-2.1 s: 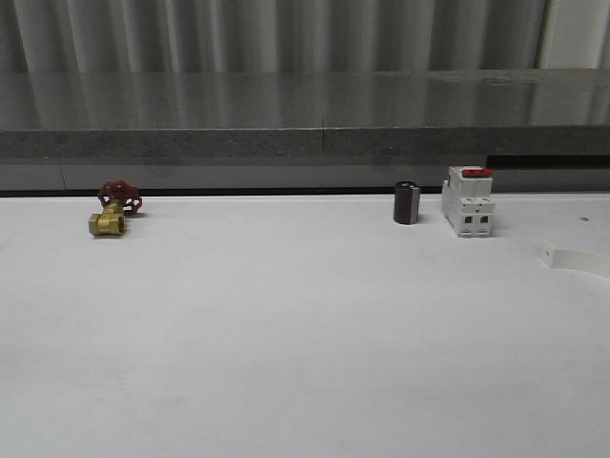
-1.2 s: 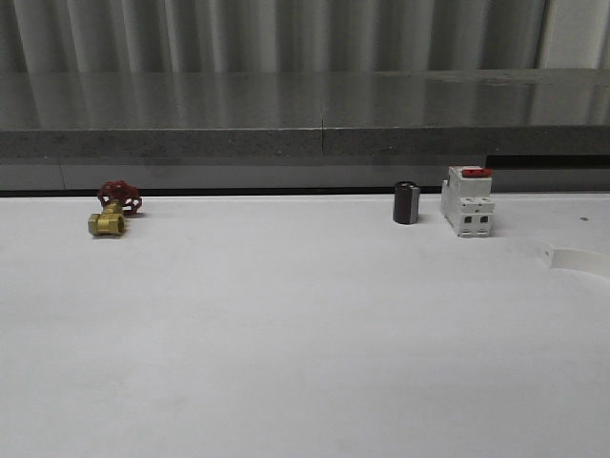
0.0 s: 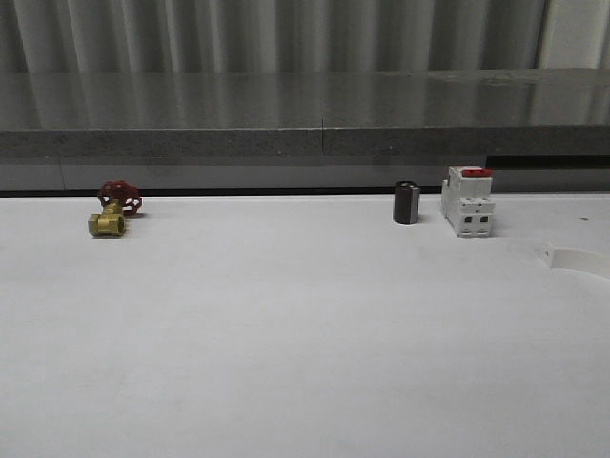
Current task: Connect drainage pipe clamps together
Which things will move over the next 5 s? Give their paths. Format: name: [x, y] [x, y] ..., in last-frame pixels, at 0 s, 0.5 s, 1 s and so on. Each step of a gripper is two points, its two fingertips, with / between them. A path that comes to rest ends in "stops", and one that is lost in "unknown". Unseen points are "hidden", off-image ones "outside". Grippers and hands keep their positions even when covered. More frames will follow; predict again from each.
white half-ring pipe clamp: hidden hidden hidden hidden hidden hidden [4, 183] [156, 183] [195, 178] [209, 191] [226, 273]
robot's left gripper: outside outside outside outside outside outside outside [133, 202]/[150, 199] [150, 195]/[166, 192] [174, 207]/[191, 204] [187, 289]/[204, 287]

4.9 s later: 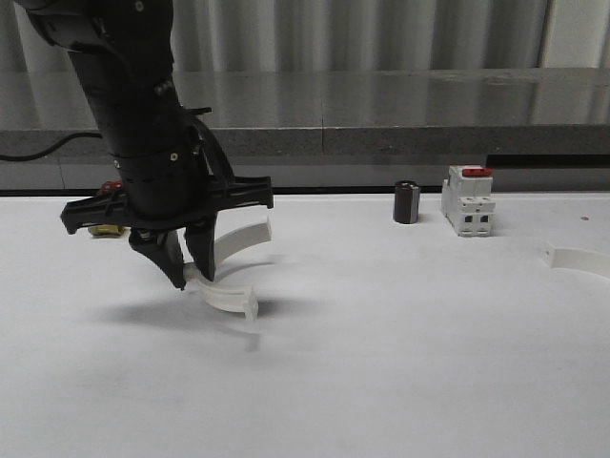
white half-ring pipe clamp: [227, 270] [224, 285] [224, 294] stops
robot's left gripper: [188, 284]/[205, 282] [183, 296]/[203, 293] [162, 295]/[216, 292] [101, 116]/[158, 119] outside outside outside stops

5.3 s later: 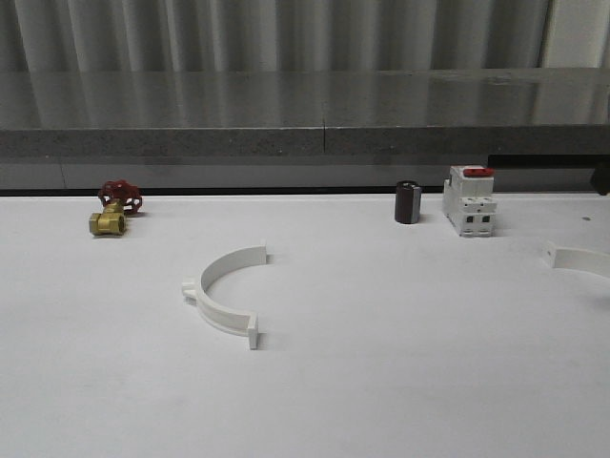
white half-ring pipe clamp: [604, 288] [604, 288] [604, 288] [596, 281] [583, 269] [534, 249] [414, 253] [328, 271] [312, 285] [301, 287] [298, 292]
robot's right gripper: outside outside outside outside outside [580, 261]/[606, 266] [406, 246]/[428, 250] [347, 271]/[368, 275] [334, 283]/[355, 287] [322, 285]/[343, 290] [317, 286]/[341, 292]

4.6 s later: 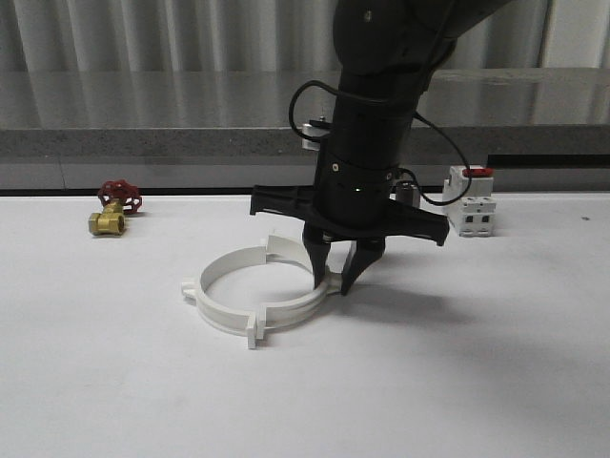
robot's right gripper: [321, 286]/[342, 290] [312, 285]/[344, 292] [309, 253]/[350, 261] [468, 101]/[518, 102] outside outside outside outside outside outside outside

